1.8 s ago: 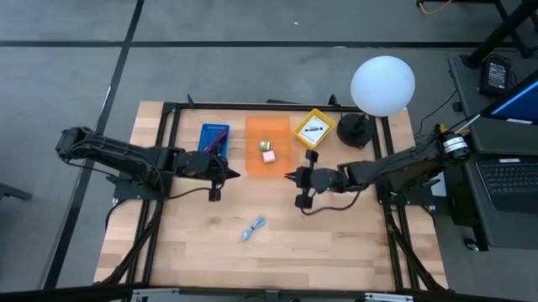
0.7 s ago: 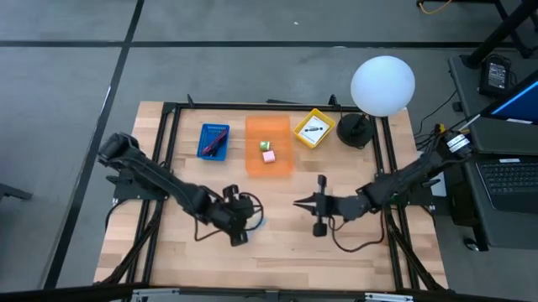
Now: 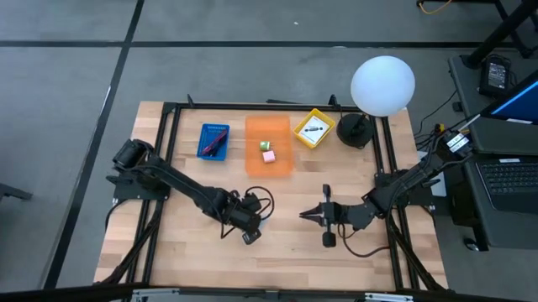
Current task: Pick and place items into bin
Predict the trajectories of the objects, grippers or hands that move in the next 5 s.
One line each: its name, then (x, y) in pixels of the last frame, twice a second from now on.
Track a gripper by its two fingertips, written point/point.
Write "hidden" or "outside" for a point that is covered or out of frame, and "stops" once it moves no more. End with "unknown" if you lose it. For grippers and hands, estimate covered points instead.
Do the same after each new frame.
light blue coiled cable: (253, 227) (253, 227) (253, 227) hidden hidden hidden (242, 198) (242, 185) (243, 169) (236, 143) (224, 132)
robot's left gripper: (252, 217)/(254, 220) (253, 224)/(257, 233) (251, 224)/(256, 233) (248, 223)/(250, 229) (240, 224)/(240, 226) (242, 214)/(241, 216) (245, 201)/(244, 203) (245, 191)/(245, 193) (247, 173)/(247, 174) (240, 141)/(241, 142) (225, 129)/(226, 130)
robot's right gripper: (300, 215)/(300, 215) (300, 215)/(300, 214) (296, 206)/(297, 206) (294, 195)/(294, 195) (292, 187)/(292, 187) (292, 185)/(292, 185) (292, 185)/(292, 185) (290, 190)/(290, 190) (286, 172)/(287, 172) (288, 148)/(288, 147) (291, 135)/(291, 135)

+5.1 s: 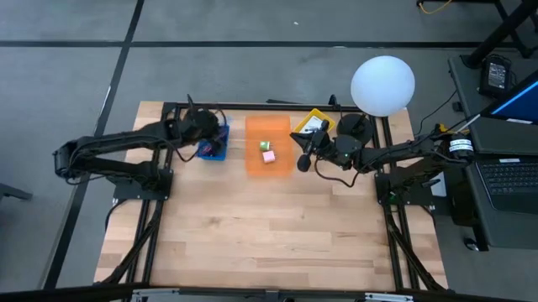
light blue coiled cable: (222, 130) hidden hidden hidden hidden (214, 138) stops
robot's left gripper: (221, 126)/(222, 127) (214, 127)/(215, 128) (212, 134)/(213, 135) (212, 139)/(214, 141) (214, 138)/(217, 141) (223, 131)/(225, 135) (219, 144)/(219, 144) (210, 160)/(210, 160) (209, 156)/(209, 156) stops
robot's right gripper: (291, 134)/(291, 134) (290, 137)/(290, 137) (290, 137)/(290, 137) (290, 137)/(290, 137) (290, 137)/(290, 137) (289, 138)/(289, 137) (283, 150)/(283, 150) (279, 167)/(279, 167) (282, 168)/(282, 168) (298, 174)/(298, 174) (333, 180)/(333, 180)

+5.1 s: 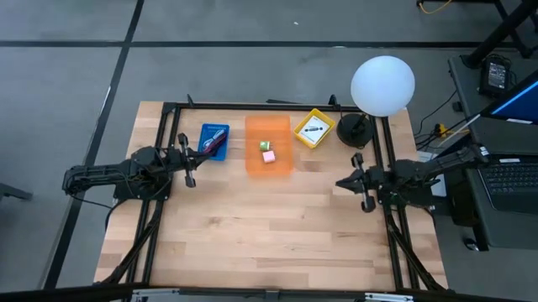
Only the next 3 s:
robot's right gripper: (336, 182)/(336, 182) (339, 191)/(339, 191) (339, 191)/(339, 191) (342, 196)/(342, 196) (346, 201)/(346, 201) stops

